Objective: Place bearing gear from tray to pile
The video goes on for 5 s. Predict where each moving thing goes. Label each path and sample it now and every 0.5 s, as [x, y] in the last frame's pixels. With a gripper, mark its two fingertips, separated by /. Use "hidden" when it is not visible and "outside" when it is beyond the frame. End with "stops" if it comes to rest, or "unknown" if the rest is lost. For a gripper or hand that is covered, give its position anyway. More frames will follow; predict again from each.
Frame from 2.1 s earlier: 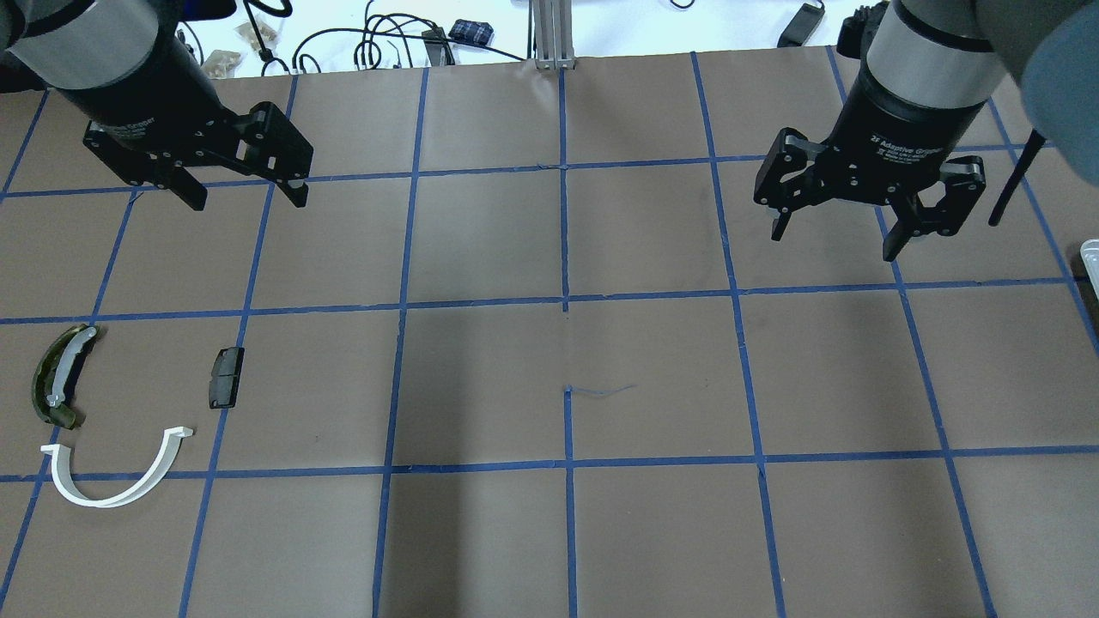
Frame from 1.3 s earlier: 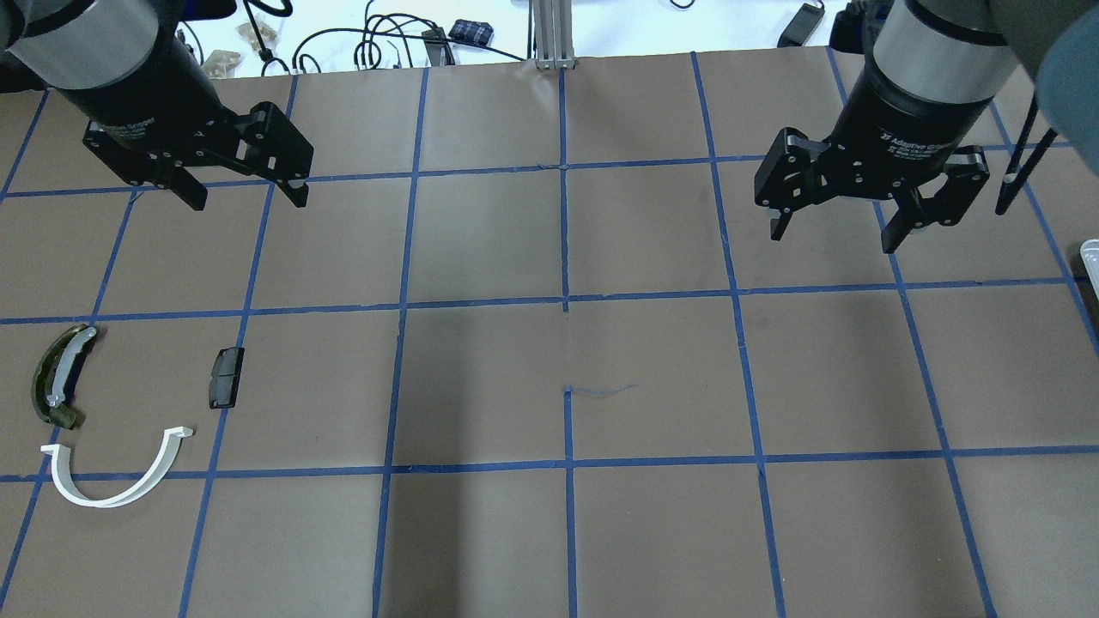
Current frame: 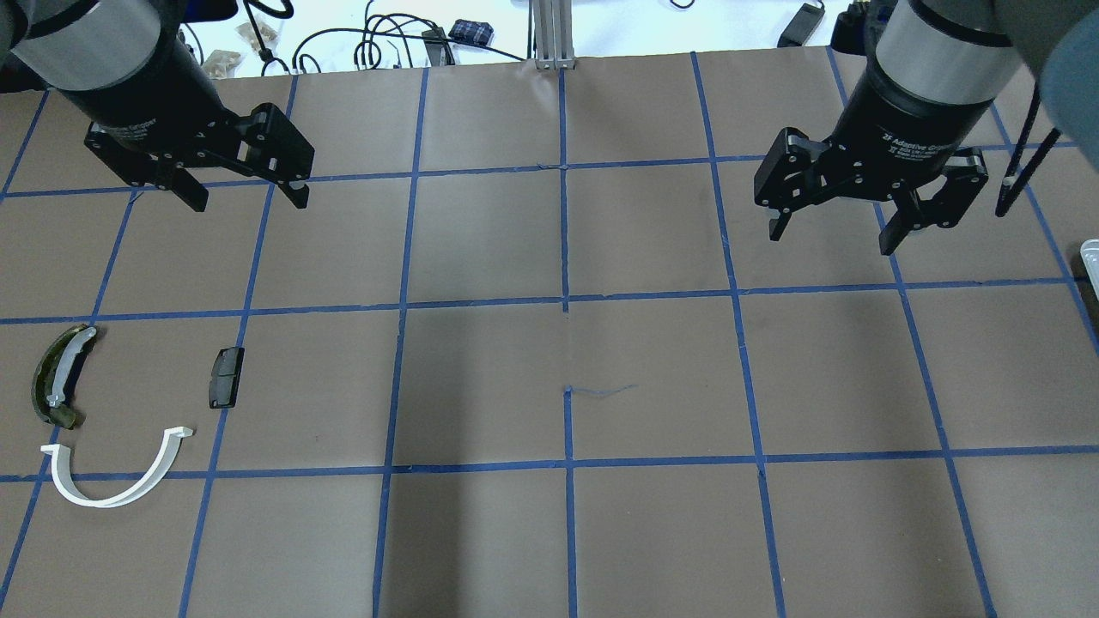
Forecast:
robot's right gripper: [775, 234]/[876, 247] [782, 236]/[884, 250] [878, 208]/[980, 233] [1030, 206]/outside outside outside outside outside outside outside outside

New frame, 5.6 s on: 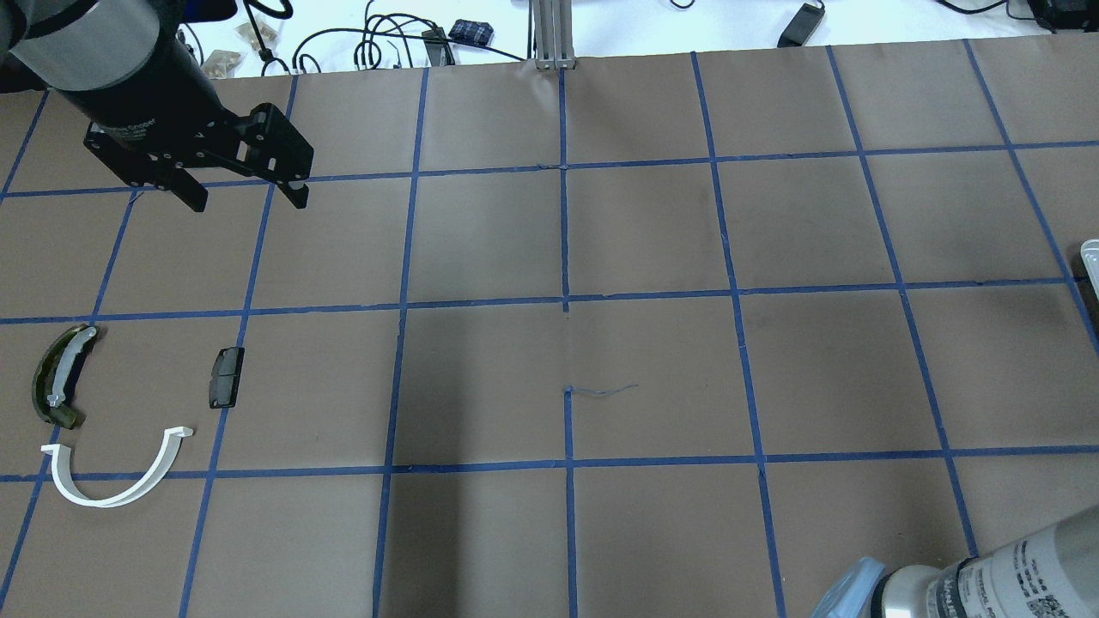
small black bearing gear: hidden [881, 220] [762, 247] [611, 296] [555, 333] [540, 347] stops
robot's left gripper: [208, 204]/[301, 200] [208, 204]/[301, 200] [208, 204]/[301, 200] [208, 204]/[301, 200] [209, 204]/[301, 200] [216, 209]/[307, 205] [246, 209]/[332, 203] [373, 236]/[446, 231] [487, 280]/[550, 273] [498, 327]/[558, 323] [508, 346]/[557, 345]
robot's right gripper: outside [969, 218]/[988, 224] [740, 236]/[757, 242] [596, 296]/[612, 302] [542, 336]/[557, 341] [535, 328]/[566, 340] [623, 246]/[687, 265] [853, 229]/[923, 244] [1078, 287]/outside outside outside

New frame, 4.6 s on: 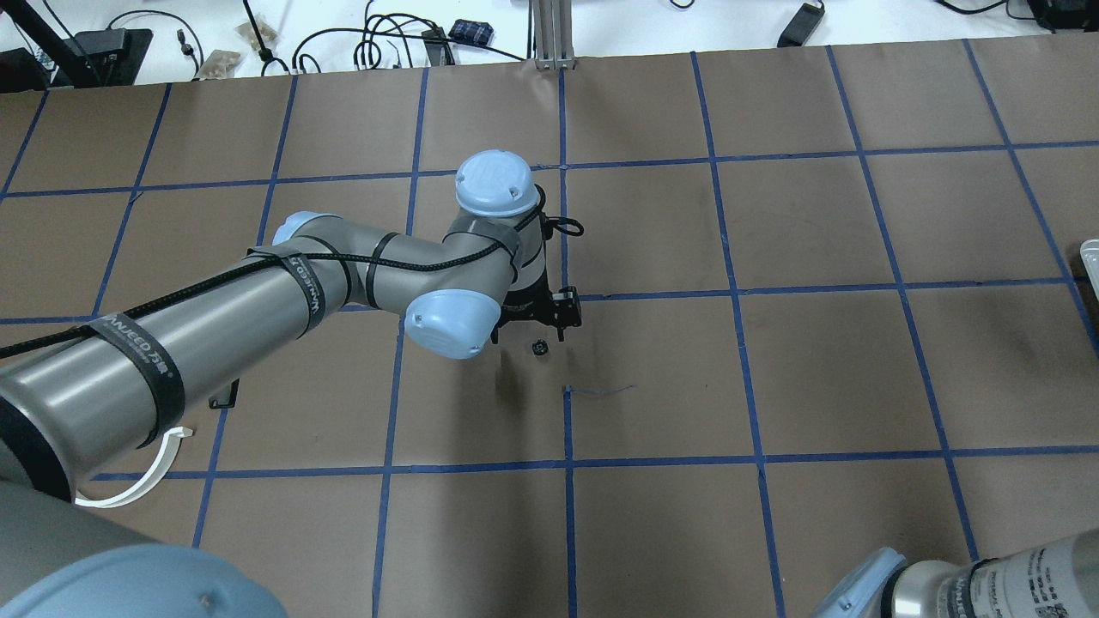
small black bearing gear: [539, 348] [535, 347] [501, 335] [385, 305] [208, 302] [188, 324] [170, 343] stops
small black bearing gear: hidden hidden hidden hidden hidden hidden hidden hidden [652, 298] [582, 335] [559, 352]
robot's left gripper: [498, 337]/[558, 335] [512, 345]/[554, 344] [513, 335]/[529, 335] [382, 293]/[398, 295] [197, 298]/[212, 301] [158, 329]/[171, 330] [150, 328]/[173, 332] [130, 298]/[180, 306] [170, 267]/[224, 273] [213, 261]/[269, 264] [269, 265]/[331, 264]
robot's right gripper: outside outside outside outside outside outside [1050, 286]/[1071, 289] [809, 265]/[828, 272] [634, 295]/[651, 302] [570, 343]/[585, 349] [552, 350]/[569, 357]

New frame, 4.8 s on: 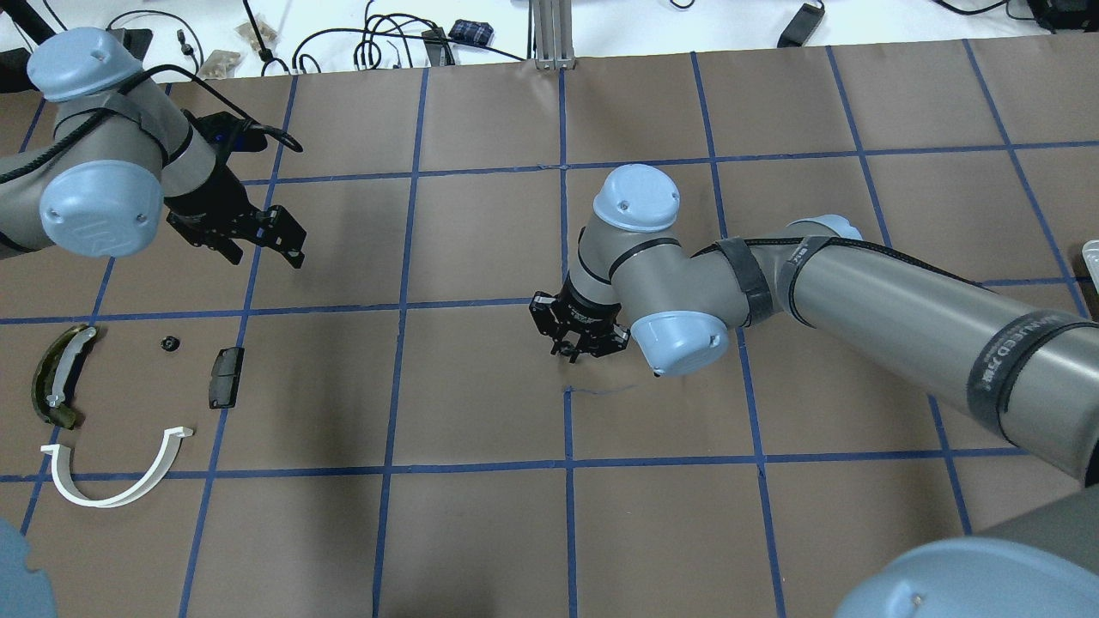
small black bearing gear: [565, 350] [558, 352] [558, 352] [558, 352] [558, 352] [558, 352] [554, 352] [524, 343] [442, 311] [297, 313] [241, 324]
robot's left gripper: [241, 260]/[298, 263] [297, 274]/[360, 269] [399, 293]/[463, 283] [494, 314]/[555, 296] [528, 346]/[587, 333] [535, 353]/[585, 342] [535, 354]/[578, 345] [533, 350]/[548, 346] [444, 312]/[460, 311] [287, 308]/[302, 309] [215, 327]/[229, 328]
robot's right gripper: [558, 351]/[574, 358] [541, 327]/[584, 346] [614, 266]/[677, 291] [726, 238]/[806, 260] [778, 236]/[874, 249] [780, 243]/[877, 255] stops

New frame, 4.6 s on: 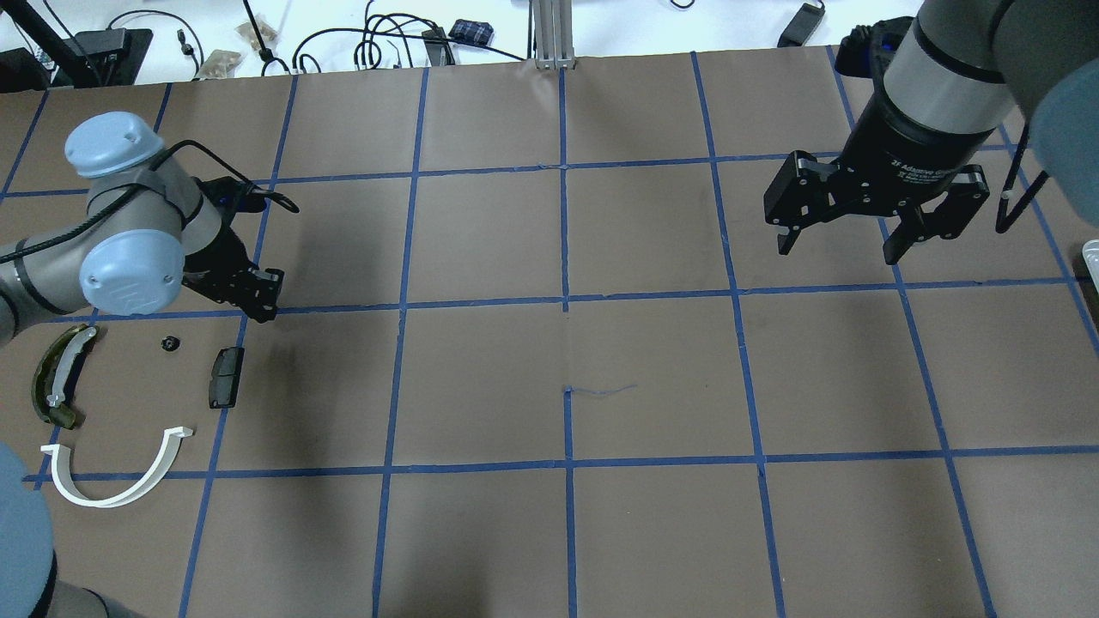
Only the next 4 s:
small black bearing gear: [263, 314] [235, 326] [207, 339] [179, 351] [186, 362] stops
robot's left gripper: [260, 314]/[275, 314] [208, 329]/[222, 331] [172, 340]/[187, 342] [170, 350]/[184, 352] [161, 344]/[190, 349] [160, 304]/[204, 312] [223, 234]/[285, 238] [222, 197]/[307, 197] [206, 195]/[298, 189]

